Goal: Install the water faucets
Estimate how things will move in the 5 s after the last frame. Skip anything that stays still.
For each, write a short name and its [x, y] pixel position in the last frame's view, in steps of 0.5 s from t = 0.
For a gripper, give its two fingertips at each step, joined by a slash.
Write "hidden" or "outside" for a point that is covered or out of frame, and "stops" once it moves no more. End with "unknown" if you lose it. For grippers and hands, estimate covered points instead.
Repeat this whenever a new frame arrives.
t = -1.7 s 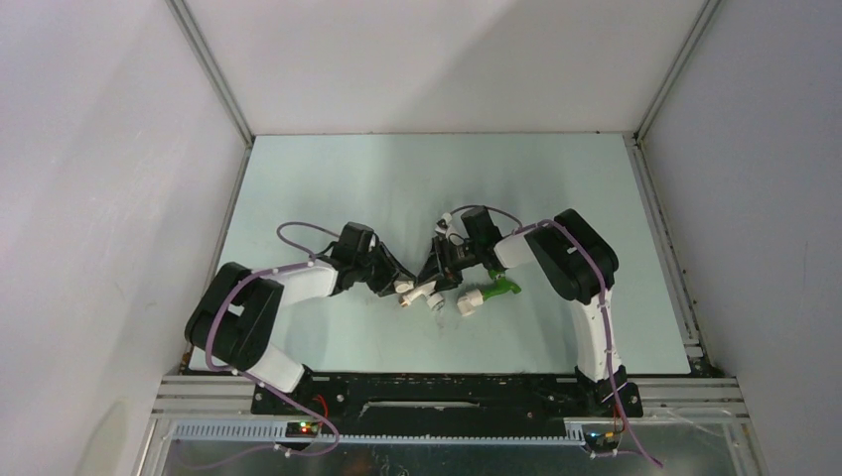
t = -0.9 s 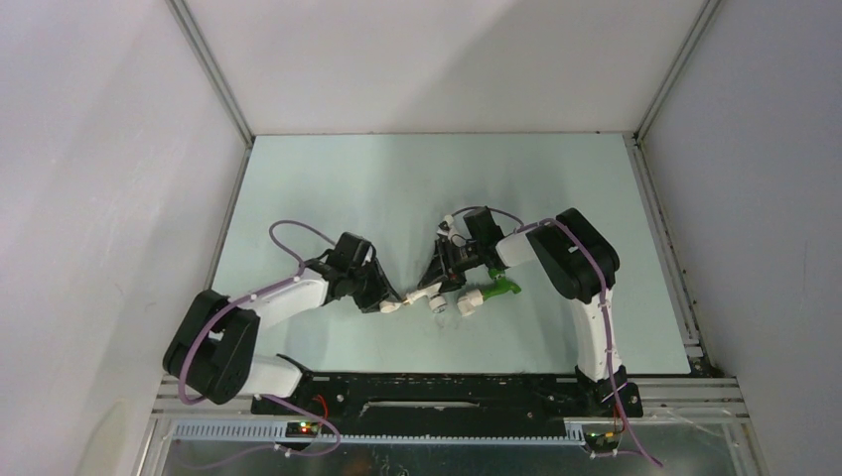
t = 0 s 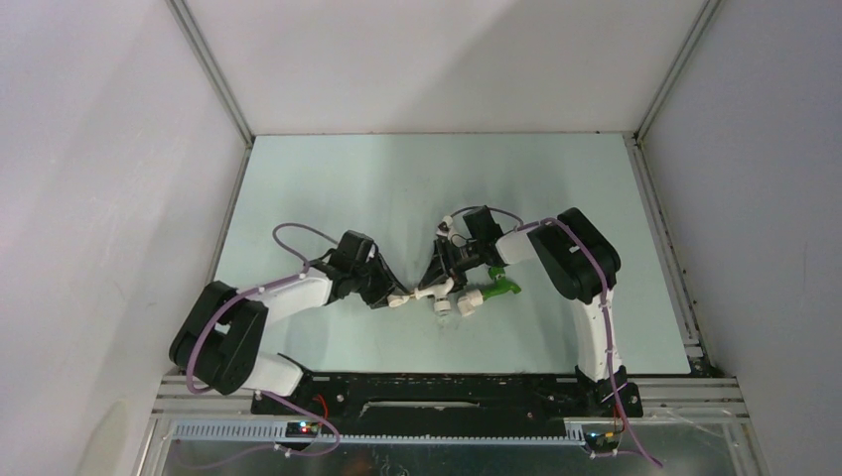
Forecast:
white elbow pipe fitting: [397, 300] [385, 279] [381, 265] [385, 255] [389, 245] [393, 236] stops
white faucet with brass thread: [435, 295] [445, 282] [450, 272] [449, 263] [449, 255] [449, 246] stops
robot's left gripper: [398, 300]/[407, 293] [389, 298]/[398, 291] [374, 231]/[383, 228] [394, 213]/[398, 215] [397, 223]/[397, 232] [404, 234]/[403, 244] stops
robot's right gripper: [420, 288]/[427, 295] [425, 294]/[428, 296] [448, 230]/[451, 230] [470, 212]/[471, 209] [452, 225]/[453, 219] [433, 239]/[433, 233] stops

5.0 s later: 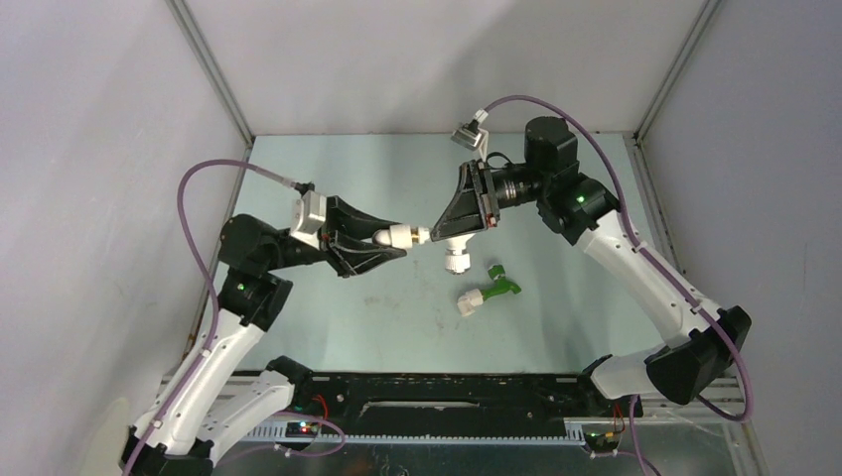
white elbow pipe fitting: [392, 237] [391, 233] [396, 234] [400, 236] [400, 239] [400, 242] [400, 245] [400, 248] [400, 250] stops
robot's left gripper: [406, 231]/[408, 247] [403, 223]/[405, 241] [410, 229]/[410, 246] [405, 234]/[407, 251] [406, 266]/[406, 282] [408, 273]/[407, 288] [410, 277]/[409, 291] [410, 278]/[408, 292] [408, 274]/[407, 289] [408, 264]/[408, 279] [407, 260]/[408, 275]
robot's right gripper: [430, 236]/[429, 236] [428, 230]/[427, 231] [430, 241]/[429, 242] [445, 231]/[445, 231] [460, 255]/[461, 247] [446, 268]/[447, 259] [433, 272]/[434, 263] [433, 275]/[433, 266] [431, 272]/[432, 263] [432, 264]/[433, 257] [432, 260]/[434, 254]

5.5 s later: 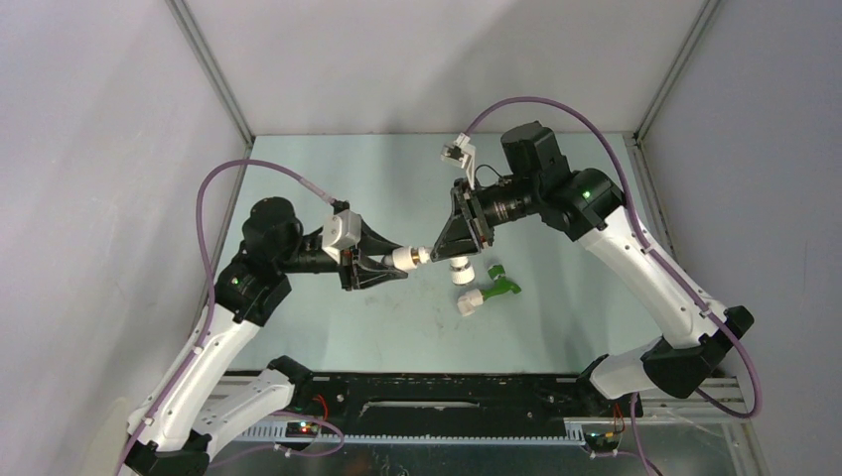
white elbow pipe fitting: [400, 259] [399, 258] [399, 258] [400, 260] [388, 232] [379, 213] [377, 213] [374, 213] [372, 212] stops
white faucet with brass thread: [450, 260] [449, 260] [448, 262] [447, 269] [459, 254] [465, 242] [458, 239] [451, 235] [444, 232] [437, 228] [431, 225]
robot's left gripper: [408, 256]/[408, 272] [405, 251]/[406, 266] [406, 257]/[406, 272] [409, 254]/[408, 271] [405, 245]/[408, 260] [372, 187]/[376, 191] [373, 202]/[369, 205] stops
robot's right gripper: [431, 255]/[433, 251] [429, 251]/[431, 248] [430, 259]/[431, 253] [429, 265]/[430, 258] [440, 250]/[441, 244] [449, 220]/[450, 213] [413, 204]/[414, 196] [400, 204]/[401, 196] [397, 202]/[399, 195] stops

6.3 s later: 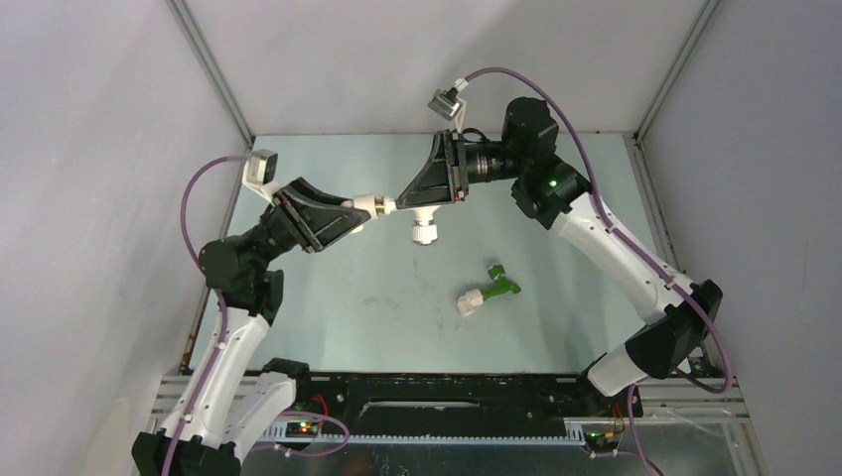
white elbow pipe fitting: [360, 212] [363, 216] [365, 220] [367, 224] [371, 228] [377, 232] [382, 234] [386, 237] [390, 243] [390, 238] [384, 235]
white faucet with brass thread: [413, 216] [416, 220] [418, 224] [421, 228] [425, 232] [431, 236] [436, 236] [441, 240] [446, 248] stops
robot's left gripper: [372, 206]/[369, 211] [376, 210]/[375, 217] [376, 215]/[377, 225] [377, 217]/[380, 233] [382, 220]/[385, 235] [387, 226]/[389, 241] [392, 229]/[392, 244] [399, 235]/[399, 250] [403, 243]/[401, 257] [402, 235]/[402, 249] [396, 231]/[399, 244]
robot's right gripper: [396, 203]/[395, 202] [399, 207]/[399, 208] [400, 212]/[399, 215] [401, 217]/[401, 220] [407, 223]/[407, 225] [411, 229]/[411, 229] [414, 231]/[414, 230] [422, 236]/[422, 231] [424, 245]/[426, 239] [423, 232]/[424, 228] [423, 223]/[425, 219]

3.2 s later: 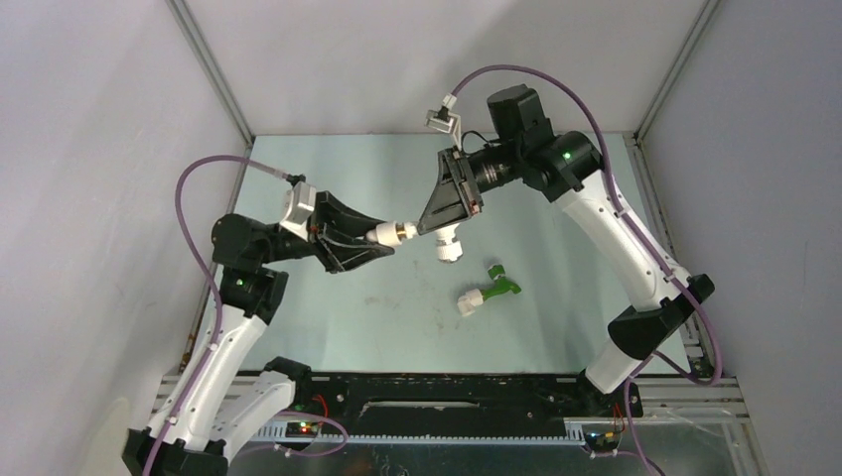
white elbow pipe fitting: [384, 234] [388, 240] [391, 242] [388, 236] [381, 234] [400, 245] [411, 251] stops
white faucet with brass thread: [438, 235] [443, 244] [446, 249] [446, 243] [452, 246] [446, 234] [442, 229] [443, 231] stops
robot's left gripper: [394, 230]/[395, 245] [401, 241]/[400, 255] [402, 239]/[401, 254] [399, 235]/[400, 249] [388, 226]/[394, 235] [402, 241]/[407, 242] [423, 252]/[427, 247] [453, 236]/[452, 228] [451, 227]/[448, 219] [390, 285]/[396, 277] [388, 298]/[395, 289]
robot's right gripper: [417, 230]/[417, 228] [424, 242]/[424, 236] [424, 244]/[425, 238] [420, 223]/[421, 220] [430, 232]/[432, 230] [431, 213]/[433, 210] [427, 202]/[429, 199] [411, 210]/[415, 206] [425, 201]/[429, 198] [439, 250]/[444, 249] [447, 271]/[453, 270]

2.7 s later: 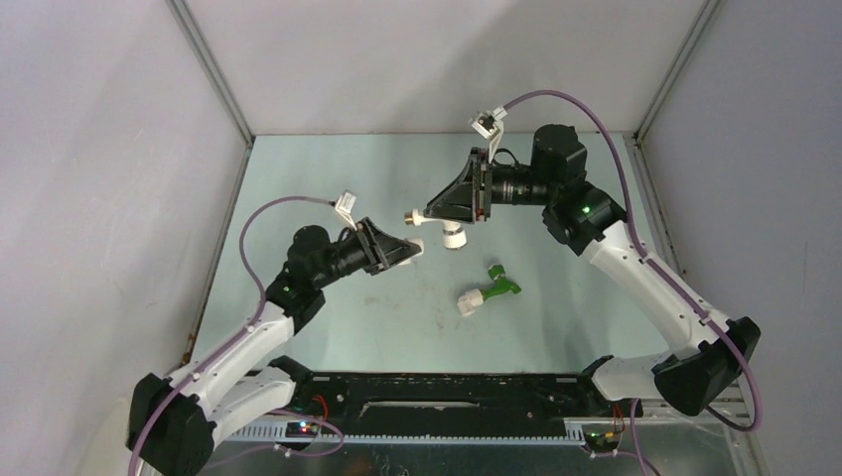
white faucet with brass thread: [442, 227] [442, 229] [443, 231] [443, 233] [443, 235] [444, 237] [444, 239] [444, 241] stops
robot's left gripper: [413, 249]/[418, 246] [442, 253]/[444, 246] [453, 229]/[451, 221] [428, 247]/[431, 238] [388, 296]/[394, 288] [389, 299]/[396, 291] [389, 300]/[397, 293] [386, 272]/[394, 266] [392, 235]/[397, 239] [407, 230]/[405, 236] [406, 238]/[403, 244]
robot's right gripper: [426, 208]/[427, 205] [419, 199]/[422, 196] [414, 211]/[418, 206] [442, 208]/[446, 206] [440, 272]/[444, 270] [451, 274]/[458, 274] [452, 286]/[458, 287] [452, 271]/[457, 271] [456, 236]/[459, 231] [443, 250]/[444, 242] [445, 251]/[446, 243]

